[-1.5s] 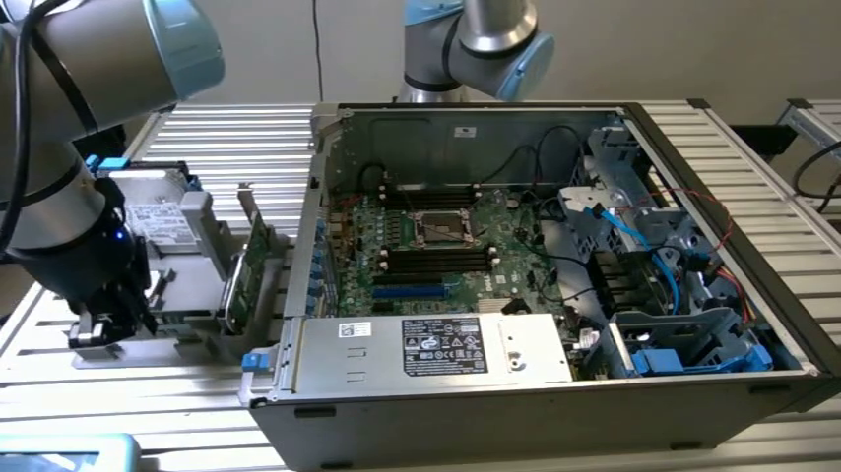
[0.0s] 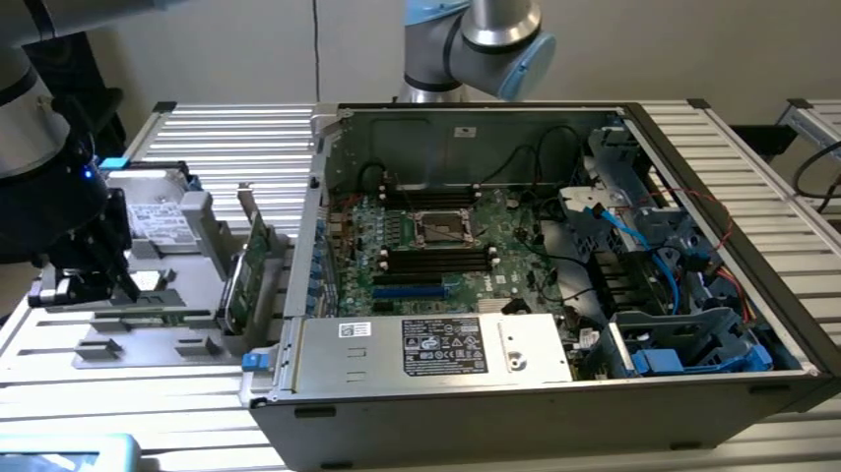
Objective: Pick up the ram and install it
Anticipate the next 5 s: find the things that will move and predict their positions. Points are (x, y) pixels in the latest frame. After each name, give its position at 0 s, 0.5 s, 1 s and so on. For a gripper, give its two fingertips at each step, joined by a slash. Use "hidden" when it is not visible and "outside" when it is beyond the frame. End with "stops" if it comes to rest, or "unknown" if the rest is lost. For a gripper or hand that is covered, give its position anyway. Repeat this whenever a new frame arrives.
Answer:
green RAM stick: (110, 300) (115, 286) (120, 273) (125, 259) (130, 245) (156, 239) (184, 236) (212, 234) (241, 233) (269, 232) (298, 231)
gripper: (127, 299)/(126, 302) (131, 287)/(130, 290) (137, 273)/(136, 276) (146, 258)/(145, 261) (158, 242)/(157, 245) (180, 232)/(179, 235) (209, 230)/(209, 233) (238, 229)/(238, 232) (267, 228)/(266, 231) (295, 227)/(295, 230) (323, 226)/(323, 230)

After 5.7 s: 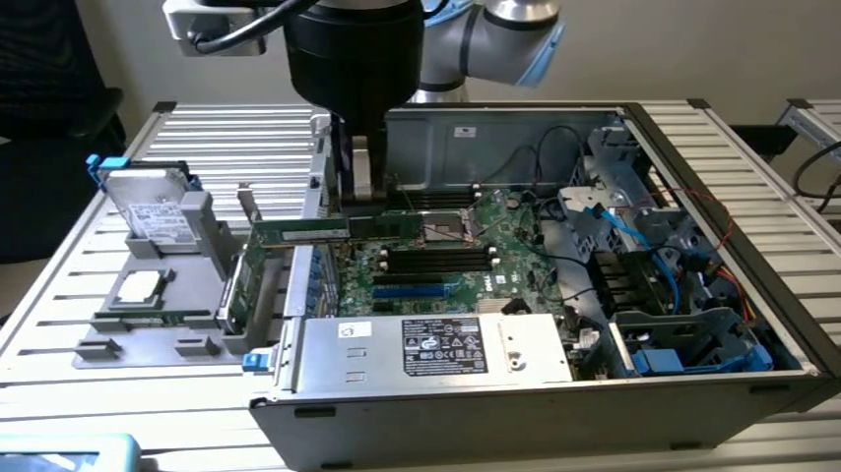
green RAM stick: (339, 229) (367, 227) (390, 223) (407, 217) (424, 211) (440, 204) (454, 199) (455, 196) (456, 194) (455, 190) (454, 185)
gripper: (362, 225)/(363, 228) (390, 224)/(391, 227) (417, 220)/(418, 223) (439, 214)/(440, 217) (454, 206)/(455, 209) (466, 199)/(467, 202) (472, 196)/(473, 198) (475, 196)/(475, 198) (474, 191)/(475, 193) (474, 187)/(475, 189) (473, 183)/(474, 185)

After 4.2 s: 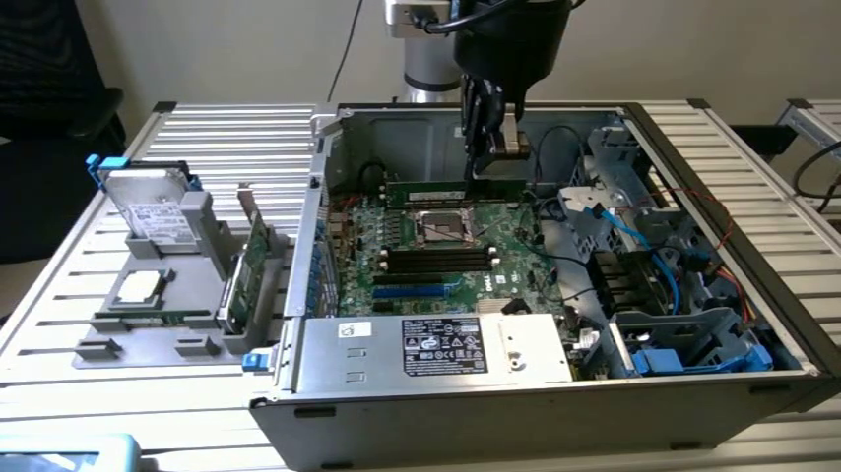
green RAM stick: (456, 193) (455, 188) (454, 184) (453, 180) (452, 178) (451, 175) stops
gripper: (474, 189)/(475, 191) (474, 185)/(474, 187) (472, 181)/(473, 183) (470, 176)/(471, 178) (469, 173)/(469, 175) (467, 171)/(468, 173) stops

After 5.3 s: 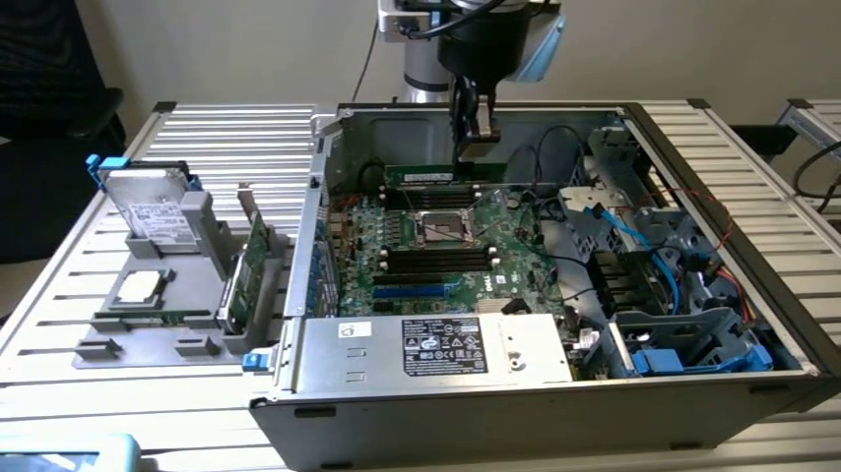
green RAM stick: (445, 174) (445, 180) (445, 185) (445, 189) (445, 193) (444, 196) (444, 200) (443, 206) (443, 211) (442, 216) (442, 221)
gripper: (461, 172)/(461, 174) (460, 178)/(461, 180) (460, 181)/(460, 183) (460, 183)/(460, 185) (459, 190)/(459, 191) (459, 194)/(459, 196) (458, 199)/(459, 201) (458, 204)/(458, 206) (457, 210)/(458, 212) (456, 215)/(457, 217) (456, 221)/(456, 223)

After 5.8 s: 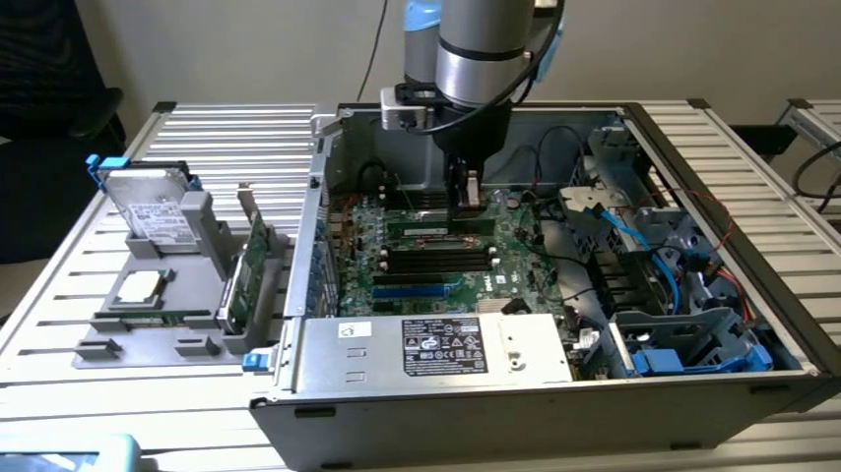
green RAM stick: (442, 229) (441, 233) (441, 236) (440, 240) (441, 242) (441, 244) (442, 246) stops
gripper: (455, 227)/(455, 229) (454, 230)/(455, 232) (454, 234)/(454, 236) (454, 238)/(454, 240) (454, 241)/(454, 243) (454, 243)/(454, 245) (454, 244)/(455, 246) stops

